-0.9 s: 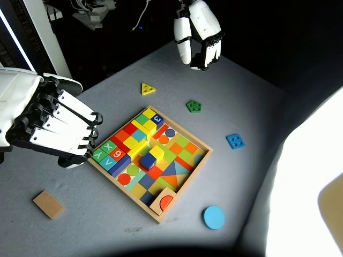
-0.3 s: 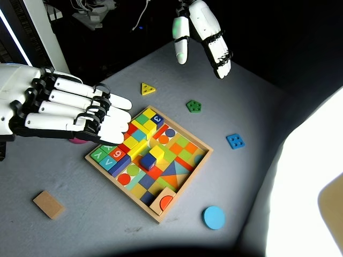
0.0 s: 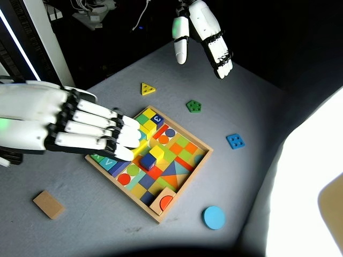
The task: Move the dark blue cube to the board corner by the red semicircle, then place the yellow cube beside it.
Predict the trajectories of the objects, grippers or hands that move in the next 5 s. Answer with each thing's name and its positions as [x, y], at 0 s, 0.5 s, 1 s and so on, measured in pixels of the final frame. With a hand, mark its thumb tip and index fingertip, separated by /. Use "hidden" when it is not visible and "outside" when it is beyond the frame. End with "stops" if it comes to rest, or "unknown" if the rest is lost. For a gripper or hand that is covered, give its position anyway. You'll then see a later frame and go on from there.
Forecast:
dark blue cube: [148, 162] [148, 162] hidden hidden hidden hidden hidden hidden hidden [147, 197] [147, 197]
left robot hand: [96, 100]/[138, 126] [124, 109]/[163, 147] [132, 116]/[165, 151] [135, 126]/[161, 159] [134, 133]/[158, 167] [133, 140]/[157, 175] [134, 154]/[152, 189] [134, 161]/[151, 196] [139, 142]/[163, 176] [144, 122]/[175, 156] [146, 115]/[174, 145]

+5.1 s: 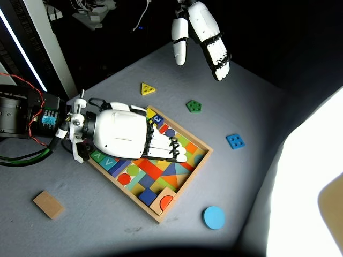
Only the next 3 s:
yellow cube: [156, 154] hidden hidden hidden hidden hidden [156, 186]
left robot hand: [146, 114]/[174, 143] [143, 119]/[166, 146] [145, 131]/[165, 161] [144, 145]/[163, 177] [146, 151]/[166, 187] [147, 147]/[173, 191] [116, 128]/[153, 186]

